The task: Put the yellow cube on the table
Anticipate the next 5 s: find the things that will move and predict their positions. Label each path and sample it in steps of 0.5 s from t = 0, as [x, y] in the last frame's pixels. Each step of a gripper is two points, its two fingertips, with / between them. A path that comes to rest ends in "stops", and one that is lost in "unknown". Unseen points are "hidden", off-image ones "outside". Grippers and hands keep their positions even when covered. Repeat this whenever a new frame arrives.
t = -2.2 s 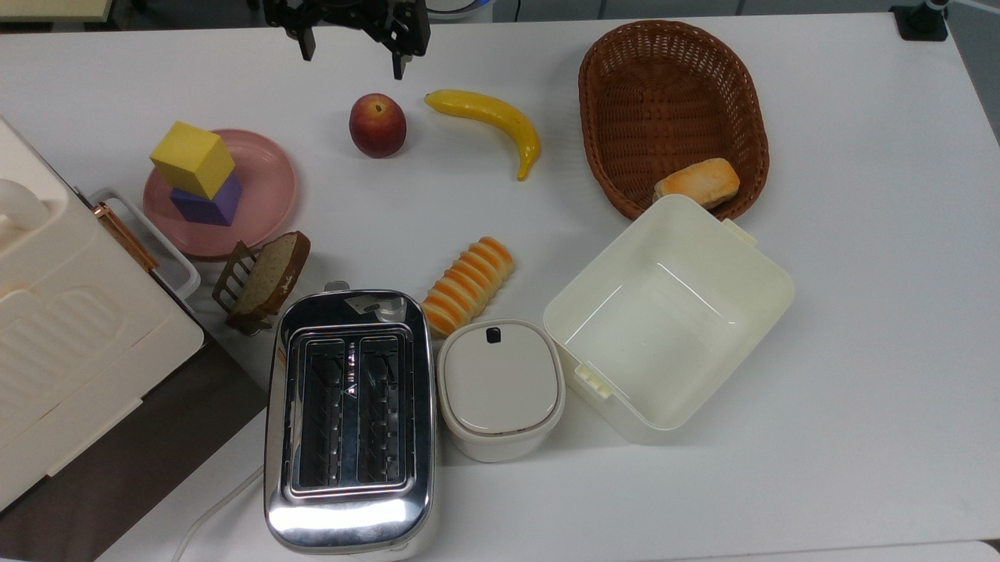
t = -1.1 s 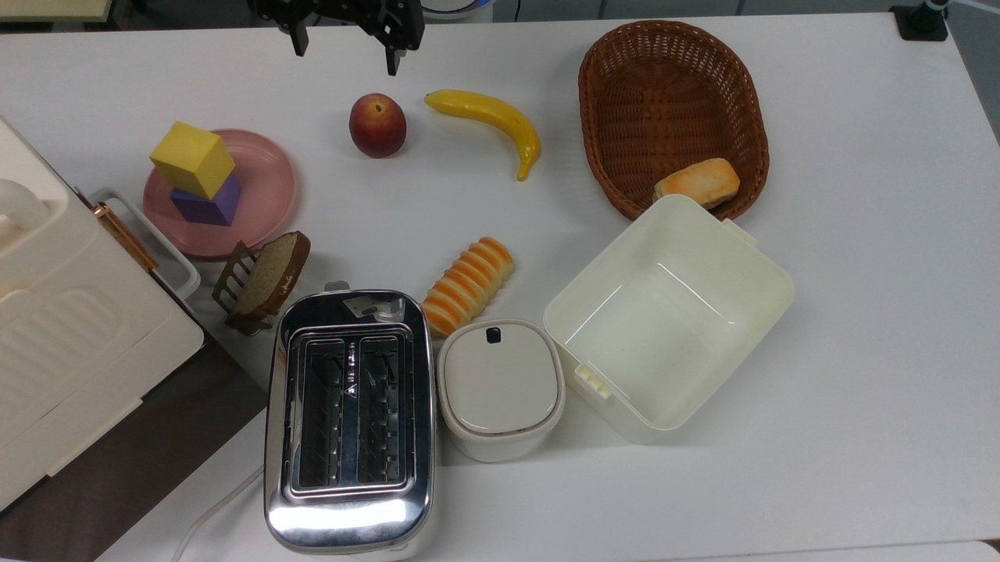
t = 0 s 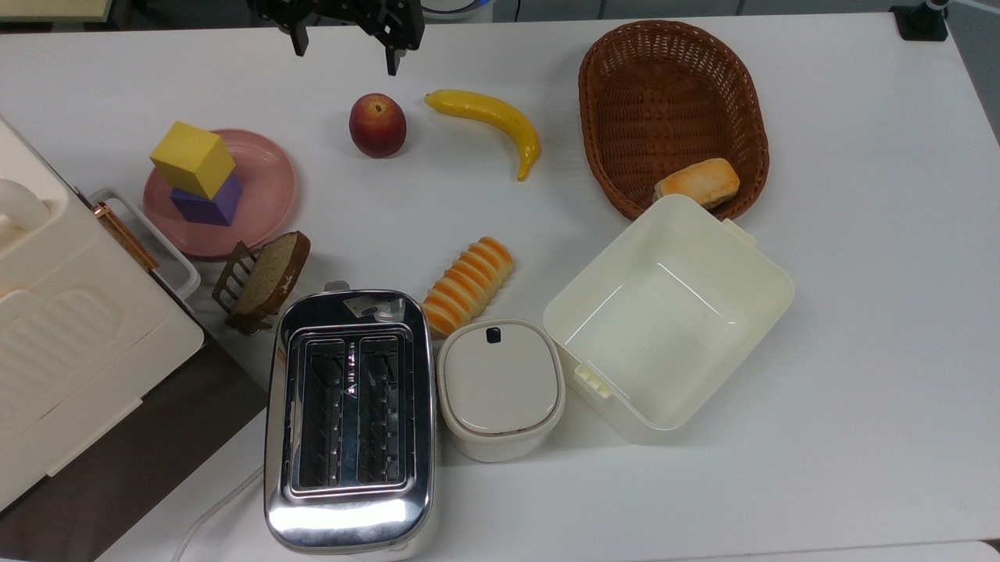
gripper: [306, 50]/[390, 68] [306, 50]/[390, 68] [306, 50]/[390, 68] [294, 45]/[378, 65] [201, 29]/[276, 60] [143, 47]/[210, 82] [157, 111]/[221, 144] [160, 123]/[225, 156] [161, 132]/[225, 164] [154, 130]/[218, 162] [149, 131]/[212, 164]

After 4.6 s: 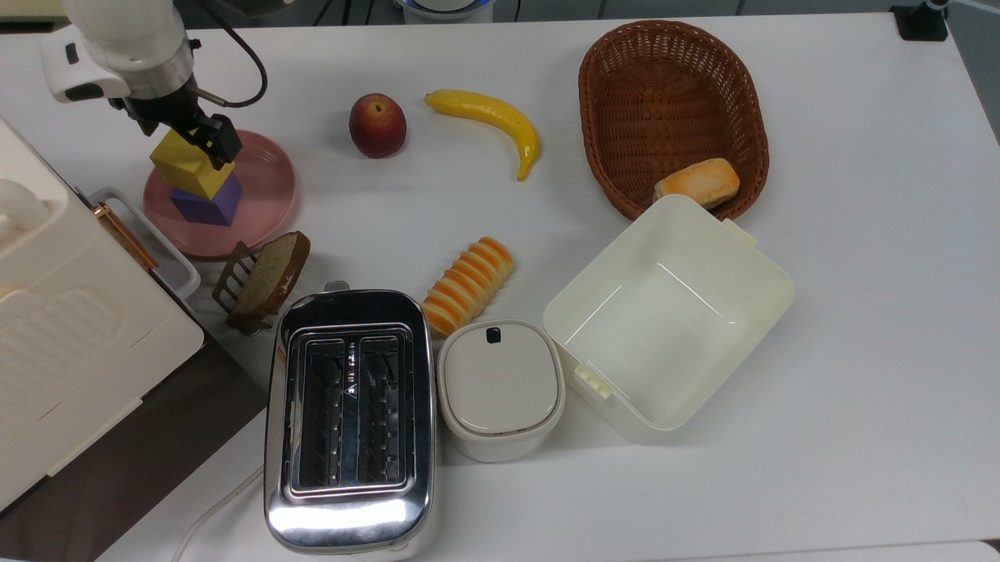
yellow cube: [192, 159] [190, 161] [184, 160] [188, 162] [221, 172] [289, 186] [358, 193] [403, 190] [417, 214] [424, 243] [425, 245]
gripper: [154, 130]/[218, 162] [147, 132]/[210, 165] [159, 144]/[198, 164] [160, 144]/[200, 165] [186, 150]/[228, 170] [288, 176]/[332, 194] [334, 181]/[377, 197] [380, 178]/[424, 190] [381, 175]/[444, 191] [385, 173]/[455, 191] [354, 139]/[428, 164]

